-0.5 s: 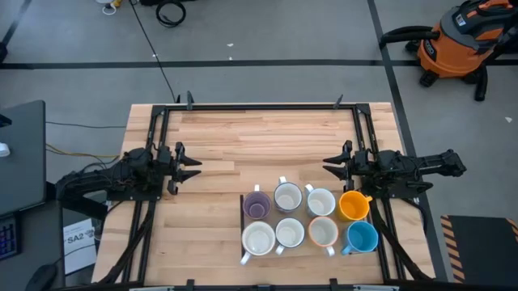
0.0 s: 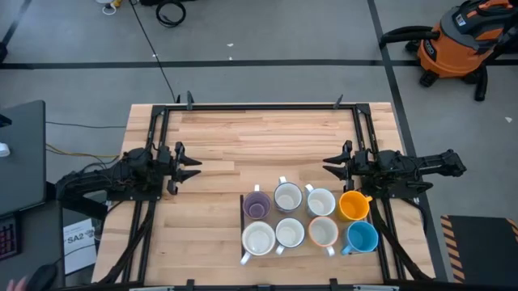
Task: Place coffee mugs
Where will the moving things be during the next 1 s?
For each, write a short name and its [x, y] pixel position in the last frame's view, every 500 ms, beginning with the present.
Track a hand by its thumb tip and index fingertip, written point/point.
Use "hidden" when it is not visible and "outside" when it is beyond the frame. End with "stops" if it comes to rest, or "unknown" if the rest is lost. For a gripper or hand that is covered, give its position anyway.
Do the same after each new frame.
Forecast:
human hand: [11, 281]/[25, 276] [16, 285]/[33, 273] [19, 286]/[38, 272]

